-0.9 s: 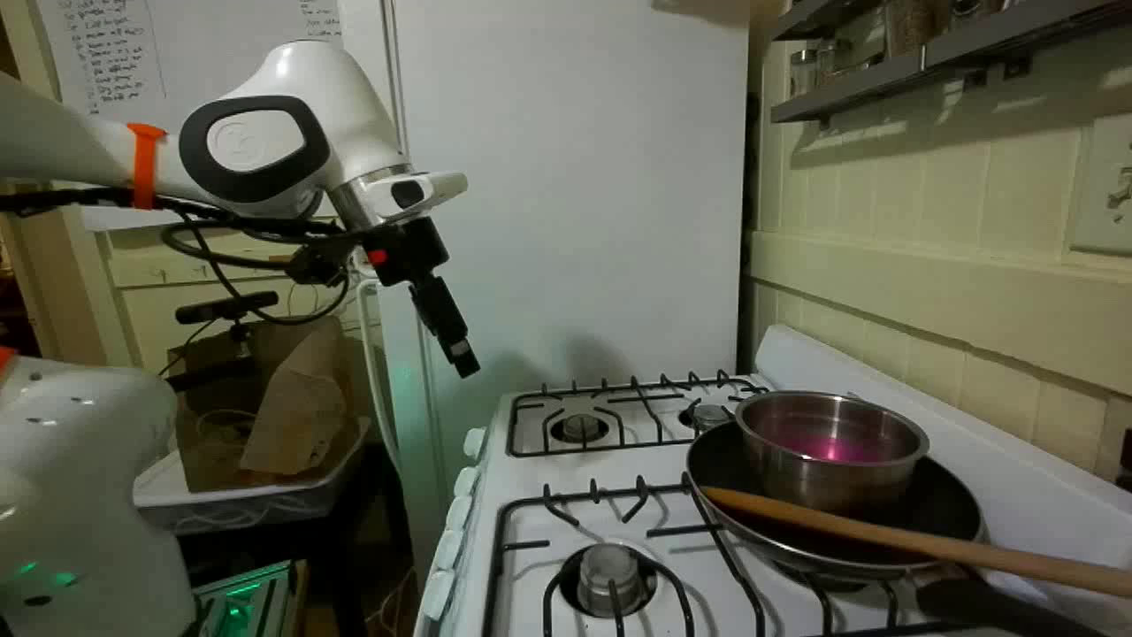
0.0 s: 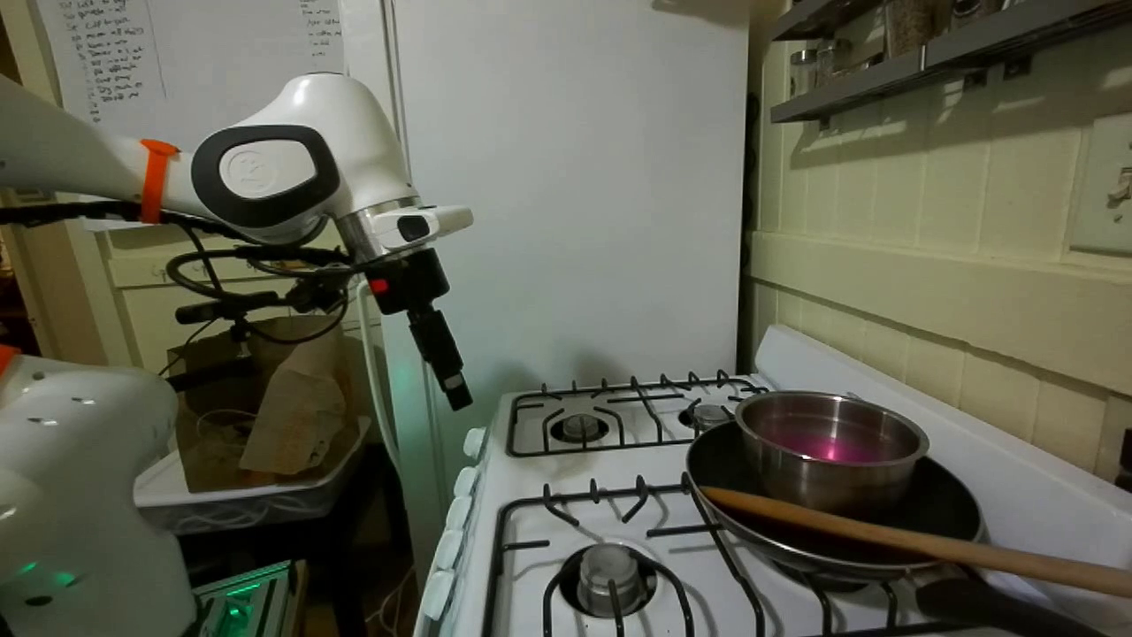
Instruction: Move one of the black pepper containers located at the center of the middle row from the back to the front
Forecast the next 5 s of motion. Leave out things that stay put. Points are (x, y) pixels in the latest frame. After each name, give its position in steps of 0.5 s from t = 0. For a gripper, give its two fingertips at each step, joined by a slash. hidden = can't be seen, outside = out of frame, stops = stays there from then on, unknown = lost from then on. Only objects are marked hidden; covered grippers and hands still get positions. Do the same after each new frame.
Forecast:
gripper: (464, 409)/(451, 393) (519, 345)/(505, 338) (682, 139)/(652, 167) outside/(733, 39) outside/(749, 32) outside outside outside outside outside outside

